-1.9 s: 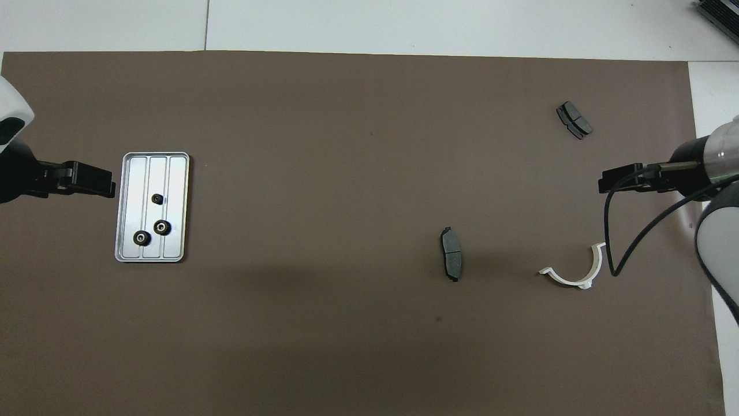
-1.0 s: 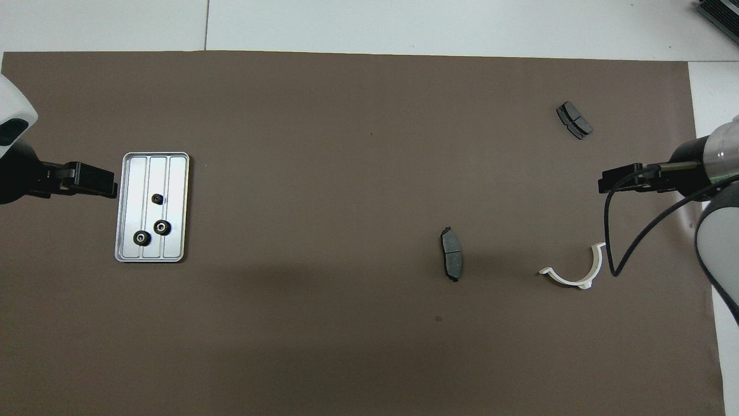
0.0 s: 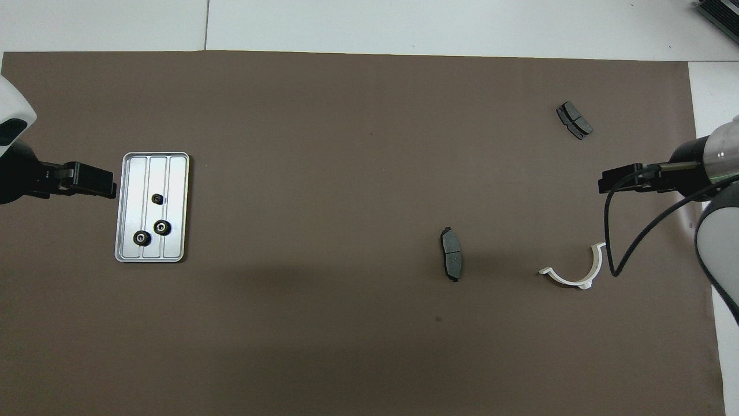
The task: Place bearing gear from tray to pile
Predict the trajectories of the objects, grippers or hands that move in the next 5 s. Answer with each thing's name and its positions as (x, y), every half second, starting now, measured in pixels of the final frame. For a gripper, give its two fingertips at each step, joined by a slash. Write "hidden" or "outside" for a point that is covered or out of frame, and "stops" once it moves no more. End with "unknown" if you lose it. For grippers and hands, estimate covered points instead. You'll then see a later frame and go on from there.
small black bearing gear: (157, 199) (157, 199) (157, 199) (157, 199) (157, 199) (157, 199) (157, 199) (157, 199) (156, 198) (177, 196) (236, 192)
robot's left gripper: (111, 187)/(48, 187) (124, 160)/(71, 164) (151, 170)/(107, 176) (154, 175)/(111, 181) (156, 177)/(113, 183) (159, 180)/(116, 185) (161, 185)/(137, 188) (163, 190)/(143, 192) (160, 191)/(150, 192) (150, 183)/(140, 184) (223, 166)/(212, 170)

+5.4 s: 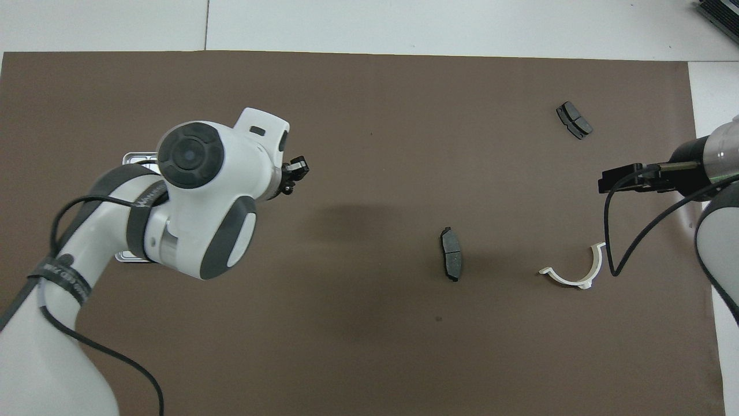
small black bearing gear: (288, 188) hidden hidden (357, 202) (357, 202) (357, 202) (357, 202) hidden hidden hidden hidden
black bearing gear with silver centre: hidden (163, 228) (163, 228) (163, 228) (163, 228) (163, 228) (163, 228) (163, 228) (163, 227) (155, 215) (141, 190)
robot's left gripper: (336, 198)/(327, 203) (357, 191)/(344, 200) (329, 169)/(296, 195) (198, 160)/(164, 193) (166, 199)/(133, 226) (170, 218)/(149, 235) (164, 214)/(144, 229) (164, 213)/(145, 228) (166, 217)/(153, 227) (160, 210)/(147, 219) (146, 181)/(130, 190)
robot's right gripper: (658, 185)/(604, 185) (658, 185)/(604, 185) (666, 186)/(611, 186) (672, 188)/(617, 187) (634, 181)/(578, 178) (521, 149)/(469, 149) (416, 168)/(371, 167) (380, 175)/(339, 174) (370, 193)/(331, 194) (373, 196)/(336, 196) (366, 196)/(344, 196)

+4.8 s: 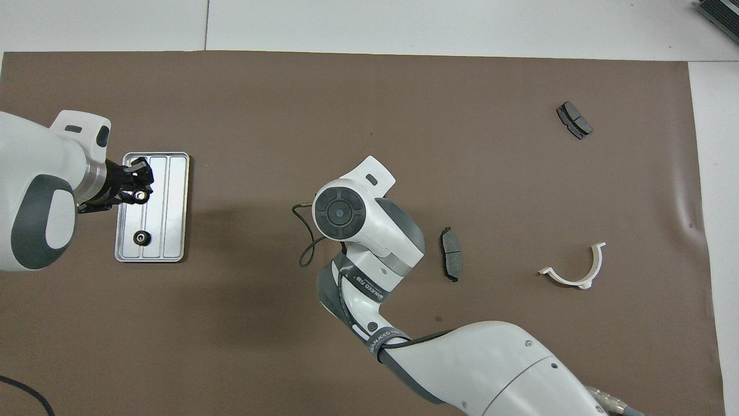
black bearing gear with silver centre: (140, 195) (145, 179) (164, 156) (226, 146) (316, 166) hidden hidden (360, 198) (360, 198) (360, 198) hidden
robot's left gripper: (145, 187)/(130, 196) (152, 172)/(135, 181) (165, 144)/(148, 153) (225, 132)/(209, 141) (335, 163)/(322, 172) (364, 182)/(354, 193) (364, 187)/(354, 197) (317, 158)/(288, 191) (185, 164)/(152, 197) (144, 204)/(111, 231) (150, 223)/(125, 243)
robot's right gripper: (367, 195)/(343, 195) (362, 197)/(349, 197) (360, 197)/(350, 197) (393, 166)/(383, 165) (498, 127)/(487, 125) (579, 138)/(568, 136) (594, 158)/(583, 155) (604, 163)/(566, 154) (503, 152)/(461, 146) (422, 176)/(381, 176) (385, 201)/(345, 206)

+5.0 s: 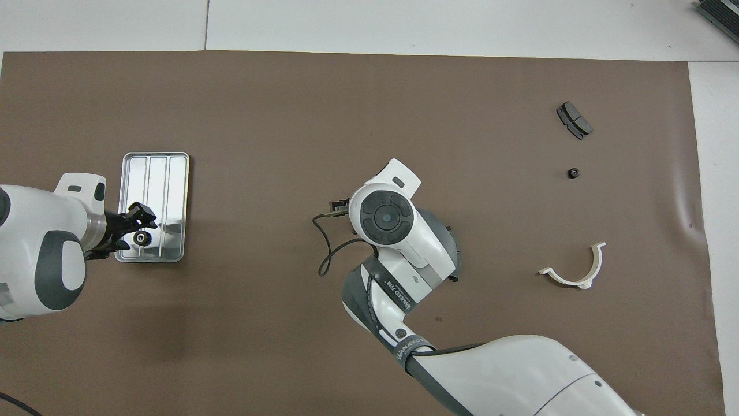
black bearing gear with silver centre: (142, 238) (142, 238) (142, 238) (141, 239) (139, 236) (134, 208) (167, 191) (289, 185) hidden hidden (360, 198)
robot's left gripper: (150, 223)/(125, 243) (149, 226)/(130, 240) (149, 225)/(130, 238) (144, 229)/(127, 241) (142, 229)/(130, 238) (137, 196)/(122, 204) (177, 171)/(161, 180) (301, 175)/(287, 185) (367, 176)/(358, 188) (375, 171)/(357, 200) (340, 152)/(313, 186)
robot's right gripper: (385, 201)/(345, 205) (383, 200)/(347, 208) (375, 199)/(344, 207) (374, 194)/(351, 199) (369, 195)/(351, 199) (367, 196)/(353, 199) (379, 182)/(365, 185) (467, 143)/(452, 144) (528, 133)/(514, 133) (535, 132)/(515, 132) (490, 137)/(458, 138)

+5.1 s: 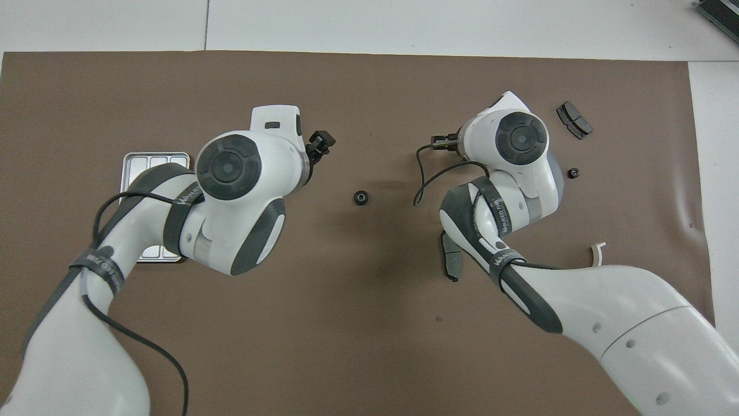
black bearing gear with silver centre: (360, 198) hidden hidden hidden hidden hidden hidden hidden hidden (528, 176) (528, 176)
robot's left gripper: (326, 149)/(298, 183) (227, 155)/(184, 171) (171, 180)/(124, 179) (134, 192)/(77, 187) (109, 205)/(48, 195) (112, 206)/(51, 197) (111, 205)/(51, 196) (107, 200)/(46, 193) (110, 198)/(48, 195) (116, 200)/(55, 196) (120, 203)/(59, 199)
robot's right gripper: (476, 140)/(444, 141) (391, 175)/(360, 179) (376, 191)/(350, 196) (369, 194)/(355, 197) (396, 176)/(381, 178) (462, 151)/(447, 152) (493, 161)/(478, 161) (522, 166)/(507, 164) (545, 180)/(519, 176) (578, 171)/(534, 160) (604, 165)/(554, 150)

